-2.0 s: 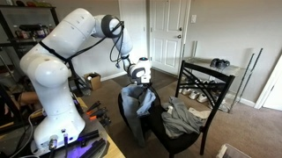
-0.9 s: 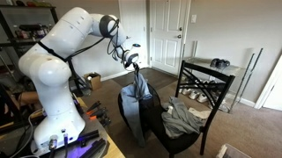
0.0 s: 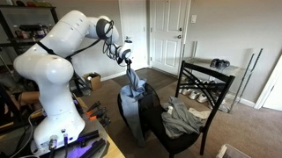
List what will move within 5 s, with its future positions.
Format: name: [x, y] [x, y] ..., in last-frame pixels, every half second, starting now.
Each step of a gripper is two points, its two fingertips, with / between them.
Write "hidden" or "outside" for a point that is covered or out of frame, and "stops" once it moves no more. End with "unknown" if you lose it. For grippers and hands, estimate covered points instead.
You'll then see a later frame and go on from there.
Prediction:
light blue jeans: [133, 103] [133, 107] [133, 109] stops
gripper: [129, 72]/[129, 71] [135, 72]/[135, 70] [142, 86]/[145, 82] [139, 97]/[146, 94] [132, 103]/[139, 101] [130, 102]/[138, 101] [130, 101]/[137, 100] [129, 103]/[137, 103] [129, 107]/[138, 107] [129, 104]/[137, 102] [125, 106]/[134, 105]

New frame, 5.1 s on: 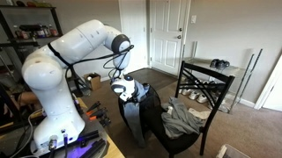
light blue jeans: [134, 110] [134, 111] [134, 111] [134, 112] [133, 112] [133, 111] [132, 111] [132, 110] [131, 109] [129, 108] [123, 107]
gripper: [125, 106]/[134, 105] [128, 108]/[137, 108] [133, 109]/[142, 108] [130, 108]/[138, 108] [128, 111]/[136, 111] [129, 113]/[134, 113] [130, 113]/[131, 114] [128, 110]/[129, 110] [128, 106]/[129, 106] [124, 102]/[125, 102] [119, 99]/[119, 98]

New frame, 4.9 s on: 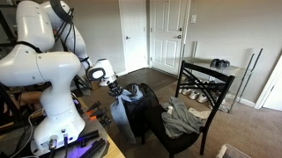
light blue jeans: [124, 108] [121, 101] [128, 102] [132, 105] [132, 106] [133, 102] [135, 97] [136, 92] [136, 87] [136, 85] [135, 84]
gripper: [119, 100]/[120, 100] [116, 85]/[117, 85] [131, 86]/[131, 86] [136, 90]/[137, 89] [136, 90]/[136, 89] [136, 90]/[136, 89] [138, 81]/[139, 80] [137, 67]/[137, 67] [138, 64]/[138, 63] [132, 62]/[132, 62] [130, 63]/[130, 63]

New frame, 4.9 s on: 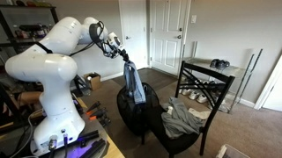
light blue jeans: [135, 85] [135, 83] [135, 83] [134, 82] [133, 82] [133, 82] [131, 80] [129, 78] [129, 81] [129, 85] [129, 86]
gripper: [130, 63]/[130, 63] [131, 62]/[131, 61] [127, 61]/[127, 61] [127, 61]/[127, 60] [127, 60]/[127, 60] [127, 61]/[127, 61] [123, 58]/[123, 58] [122, 56]/[122, 56] [124, 60]/[124, 60] [122, 68]/[122, 67] [121, 69]/[122, 69]

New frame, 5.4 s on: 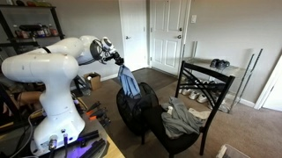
light blue jeans: [130, 85] [131, 85] [132, 85] [133, 86] [135, 87] stops
gripper: [124, 67]/[125, 67] [127, 68]/[128, 68] [126, 68]/[129, 67] [125, 67]/[129, 64] [125, 66]/[129, 62] [125, 66]/[129, 62] [125, 66]/[129, 62] [125, 66]/[129, 62] [129, 70]/[135, 65] [126, 71]/[133, 68] [124, 77]/[131, 74]

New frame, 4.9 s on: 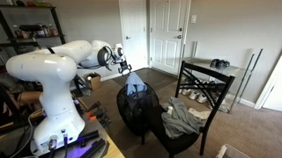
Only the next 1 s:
gripper: [124, 76]/[131, 74] [128, 78]/[136, 76] [126, 79]/[134, 78]

